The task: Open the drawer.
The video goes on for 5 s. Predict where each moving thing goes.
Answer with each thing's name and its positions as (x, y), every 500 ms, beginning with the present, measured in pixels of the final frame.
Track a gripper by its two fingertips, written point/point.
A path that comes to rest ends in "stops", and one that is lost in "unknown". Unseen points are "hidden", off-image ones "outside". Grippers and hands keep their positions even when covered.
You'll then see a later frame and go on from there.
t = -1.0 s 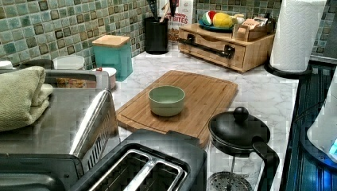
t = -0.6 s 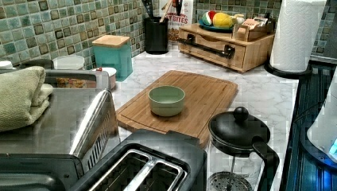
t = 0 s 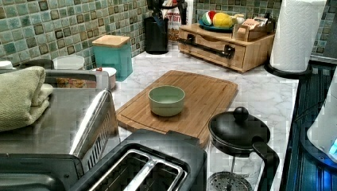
black robot gripper: (160, 27)/(184, 24) (173, 30)/(194, 25) (186, 32)/(204, 25) (190, 36)/(207, 27) (188, 37)/(204, 29) (184, 36)/(201, 29) (186, 42)/(202, 34) (192, 54)/(208, 46) (193, 66)/(207, 57) (196, 67)/(210, 57) (193, 66)/(207, 58)

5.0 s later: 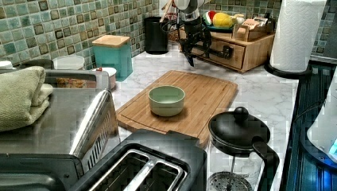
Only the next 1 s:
wooden drawer with black handle: (215, 48) (211, 50) (203, 53)
black robot gripper: (193, 66)/(207, 58) (184, 68)/(200, 60) (171, 71)/(187, 63)

